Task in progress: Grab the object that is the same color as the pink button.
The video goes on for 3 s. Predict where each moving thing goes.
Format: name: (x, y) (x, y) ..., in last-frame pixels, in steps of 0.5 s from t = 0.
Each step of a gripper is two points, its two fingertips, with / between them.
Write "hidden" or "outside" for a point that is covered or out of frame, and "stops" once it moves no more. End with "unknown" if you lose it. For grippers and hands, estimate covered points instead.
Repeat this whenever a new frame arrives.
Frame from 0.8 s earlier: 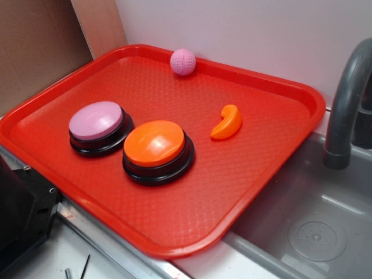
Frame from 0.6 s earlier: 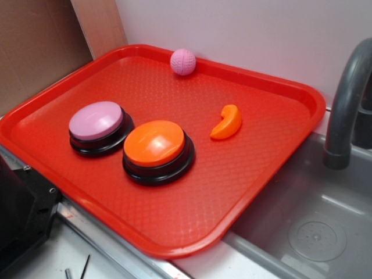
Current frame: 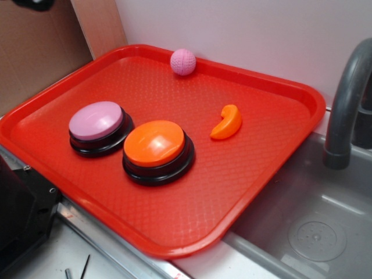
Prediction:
pink dimpled ball: (183, 62) (183, 62) (183, 62) (183, 62) (183, 63) (178, 65) (165, 51)
robot's right gripper: (9, 3)/(41, 12) (85, 18)/(121, 29) (135, 45)/(169, 54) (152, 58)/(183, 65) (164, 68)/(194, 77) (168, 73)/(189, 79) (156, 62)/(176, 67)

